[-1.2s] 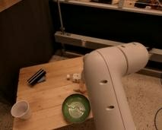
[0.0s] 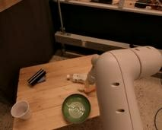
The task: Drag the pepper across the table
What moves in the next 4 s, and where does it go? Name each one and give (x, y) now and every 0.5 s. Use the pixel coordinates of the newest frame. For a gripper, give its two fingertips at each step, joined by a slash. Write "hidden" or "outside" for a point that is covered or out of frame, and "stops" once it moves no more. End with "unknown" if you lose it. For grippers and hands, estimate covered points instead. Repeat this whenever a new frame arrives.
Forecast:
orange pepper: (89, 90) (90, 89) (92, 89) (93, 90) (94, 90) (96, 90) (98, 90) (100, 91) (101, 91)
robot's right gripper: (86, 89)/(84, 87) (86, 89)/(85, 87) (88, 89)/(87, 87) (90, 90)/(89, 87) (90, 90)/(89, 87) (93, 90)/(92, 88) (94, 91)/(93, 88) (95, 91)/(94, 88) (97, 91)/(96, 89)

